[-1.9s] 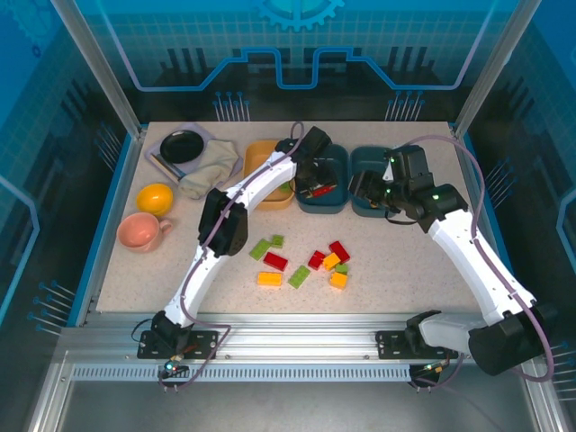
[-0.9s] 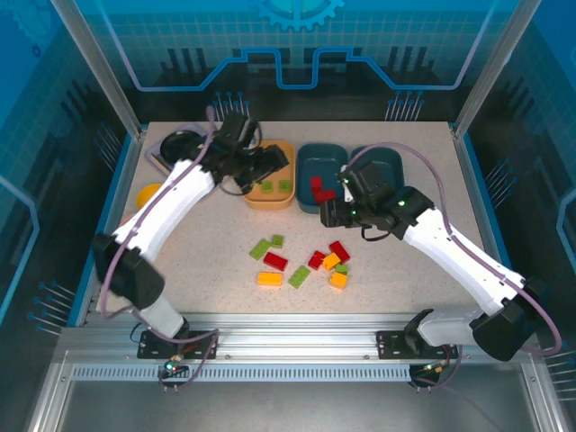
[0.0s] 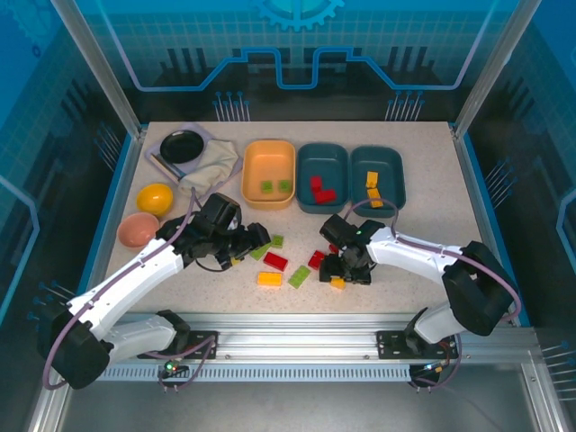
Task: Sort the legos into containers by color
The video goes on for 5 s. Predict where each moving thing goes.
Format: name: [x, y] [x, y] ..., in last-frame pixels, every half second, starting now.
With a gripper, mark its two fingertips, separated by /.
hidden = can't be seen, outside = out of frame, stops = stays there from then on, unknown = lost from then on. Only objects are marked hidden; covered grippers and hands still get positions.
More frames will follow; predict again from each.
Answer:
square yellow lego brick: [338, 280] [339, 280] [367, 224] [368, 197] [364, 196] hidden [362, 196] [362, 196] [362, 196] [362, 196] hidden
long green lego brick: [260, 249] [260, 249] [260, 249] [260, 249] [260, 249] [260, 249] [260, 249] [260, 249] [260, 249] [256, 244] [258, 176]
robot's left gripper: [244, 257]/[266, 243] [245, 256]/[267, 243] [258, 239]/[280, 225] [281, 211]/[303, 198] [280, 213]/[303, 200] [237, 250]/[258, 229] [245, 260]/[263, 237] [253, 261]/[270, 241] [254, 261]/[268, 246] [248, 253]/[263, 241] [253, 186]/[267, 174]
robot's right gripper: [327, 279]/[353, 282] [333, 280]/[345, 283] [359, 222]/[371, 227] [363, 192]/[373, 198] [356, 192]/[370, 203] [330, 188]/[352, 193] [308, 247]/[331, 242] [305, 246]/[328, 241] [305, 246]/[328, 242] [305, 244]/[328, 240] [296, 205]/[319, 206]

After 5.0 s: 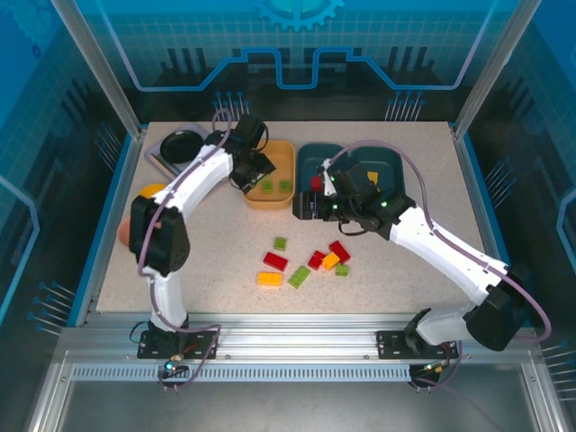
long red lego brick: [339, 251] [339, 251] [339, 251] [339, 251] [340, 252] [345, 254] [343, 229] [331, 185] [329, 178] stops
robot's left gripper: [253, 187]/[267, 175] [262, 176]/[277, 166] [259, 173]/[280, 159] [248, 182]/[273, 165] [244, 251]/[269, 236] [247, 247]/[272, 232] [262, 239]/[286, 225] [264, 204]/[285, 187] [265, 203]/[286, 186] [249, 220]/[272, 203] [213, 265]/[237, 246]
robot's right gripper: [296, 206]/[319, 206] [302, 188]/[323, 194] [307, 194]/[329, 199] [330, 223]/[353, 223] [327, 245]/[350, 243] [338, 250]/[351, 249] [347, 239]/[356, 239] [323, 171]/[332, 172] [321, 174]/[337, 175] [317, 181]/[340, 179] [274, 285]/[290, 266]

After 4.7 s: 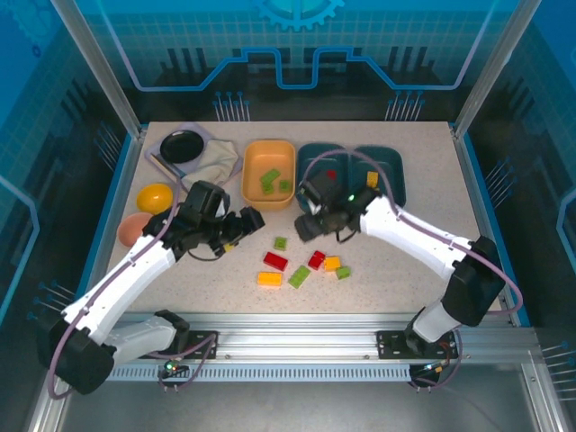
long yellow lego brick: [269, 279] [269, 279] [269, 279] [272, 278] [296, 252] [365, 185] [386, 178] stops
small green lego brick: [280, 243] hidden hidden hidden hidden [280, 243] [280, 243] [280, 243] [280, 243] [280, 243] [280, 213]
robot's left gripper: [238, 241]/[261, 225] [200, 274]/[223, 253] [183, 295]/[203, 270] [185, 293]/[204, 268] [208, 275]/[227, 253] [261, 231]/[283, 215] [284, 210]/[306, 195] [274, 220]/[298, 209] [268, 234]/[290, 233] [275, 244]/[288, 246] [276, 221]/[285, 222]
robot's right gripper: [305, 230]/[328, 219] [266, 293]/[279, 273] [254, 288]/[265, 268] [264, 284]/[270, 271] [275, 256]/[281, 248] [371, 174]/[380, 174] [382, 173]/[391, 173] [372, 161]/[391, 161] [331, 226]/[353, 226] [338, 247]/[358, 250] [335, 238]/[355, 240]

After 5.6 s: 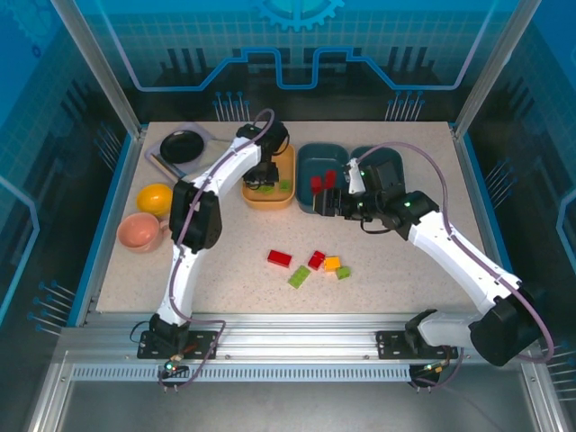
long red lego brick: [279, 258] [279, 258] [279, 258] [279, 258] [279, 258] [287, 240] [307, 200] [320, 176] [318, 169] stops
robot's left gripper: [254, 186]/[263, 186] [248, 190]/[266, 190] [248, 168]/[274, 160] [254, 270]/[274, 247] [274, 272]/[282, 249] [280, 262]/[284, 253] [310, 192]/[317, 185] [310, 172]/[318, 168] [310, 171]/[324, 163] [313, 154]/[331, 143] [259, 221]/[279, 207]
robot's right gripper: [317, 203]/[337, 206] [317, 206]/[337, 208] [322, 207]/[344, 206] [311, 242]/[332, 236] [311, 251]/[332, 244] [314, 252]/[334, 245] [339, 197]/[360, 201] [344, 177]/[362, 186] [347, 186]/[366, 195] [331, 216]/[354, 216] [321, 272]/[343, 255]

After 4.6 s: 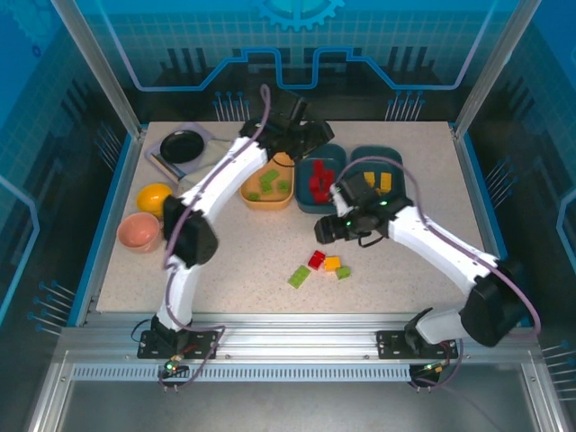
square yellow lego brick: [332, 264] [332, 264] [338, 259] [343, 254] [350, 244] [383, 199] [388, 194] [388, 196] [388, 196] [388, 196] hidden
small green lego brick: [343, 272] [343, 272] [343, 272] [343, 272] [343, 272] [343, 272] [343, 272] [343, 272] [343, 272] [343, 272] [326, 253]
robot's left gripper: [309, 151]/[328, 138] [250, 239]/[270, 225] [244, 242]/[263, 227] [254, 241]/[273, 227] [257, 242]/[276, 229] [279, 224]/[297, 210] [296, 209]/[315, 196] [301, 220]/[321, 208] [304, 249]/[327, 244] [328, 271]/[354, 266] [332, 279]/[347, 276]
robot's right gripper: [321, 235]/[344, 230] [324, 274]/[345, 256] [331, 264]/[348, 248] [335, 252]/[346, 244] [337, 251]/[346, 247] [381, 190]/[391, 190] [383, 192]/[393, 191] [378, 175]/[397, 175] [356, 244]/[379, 245] [370, 249]/[394, 250] [374, 253]/[398, 254]

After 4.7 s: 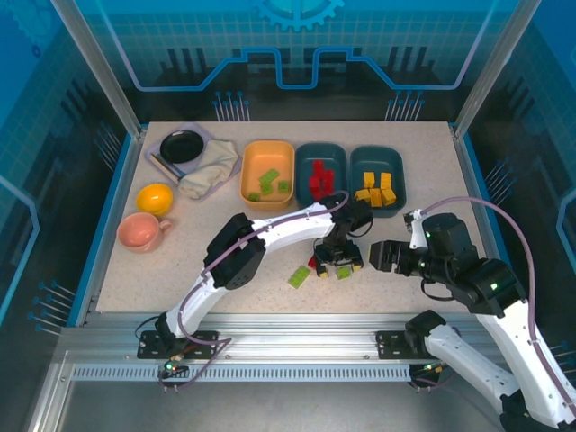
small green lego brick: [343, 272] [314, 241] [285, 211] [256, 180] [255, 183] stops
small red lego brick: [316, 260] [316, 260] [316, 260] [316, 260] [316, 260] [316, 260] [315, 263] [313, 271] [311, 279] stops
robot's left gripper: [327, 276]/[351, 271] [335, 277]/[345, 274] [299, 210]/[309, 205] [253, 187]/[262, 184] [249, 192]/[264, 188] [253, 175]/[275, 168] [245, 220]/[268, 212] [233, 259]/[256, 250] [232, 258]/[255, 248] stops
robot's right gripper: [372, 251]/[396, 252] [374, 253]/[397, 254] [350, 243]/[372, 243] [313, 221]/[335, 221] [311, 221]/[334, 222] [315, 223]/[338, 222] [325, 232]/[349, 233] [312, 254]/[334, 263] [312, 260]/[323, 265] [305, 257]/[328, 260] [307, 293]/[327, 279]

